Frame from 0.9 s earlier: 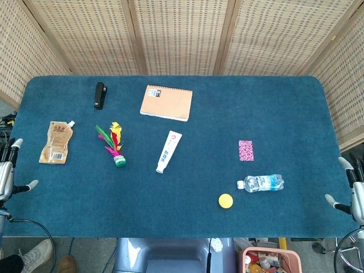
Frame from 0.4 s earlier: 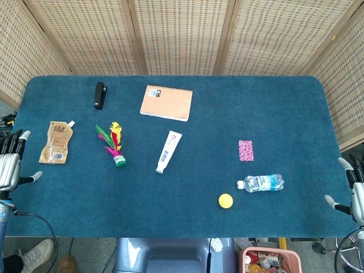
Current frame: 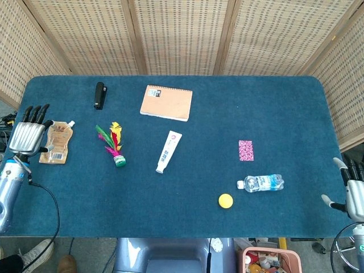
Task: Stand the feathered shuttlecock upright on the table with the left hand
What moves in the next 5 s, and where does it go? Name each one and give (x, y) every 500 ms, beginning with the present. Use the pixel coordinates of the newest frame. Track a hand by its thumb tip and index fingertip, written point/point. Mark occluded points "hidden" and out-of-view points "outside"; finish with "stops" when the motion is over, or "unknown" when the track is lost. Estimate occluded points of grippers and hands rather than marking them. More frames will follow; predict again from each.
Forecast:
colourful feathered shuttlecock: (113, 143) (113, 143) (113, 143) (113, 143) (112, 142) (108, 128) (108, 125) (110, 134) (113, 133) (109, 145) (109, 145)
left robot hand: (53, 146)/(53, 122) (93, 142)/(98, 123) (101, 137)/(106, 123) (103, 133)/(106, 124) (102, 131)/(105, 124) (96, 121)/(100, 113) (99, 121)/(104, 113) (102, 127)/(108, 121) (104, 129)/(114, 126) (91, 134)/(104, 121) (71, 168)/(60, 127)

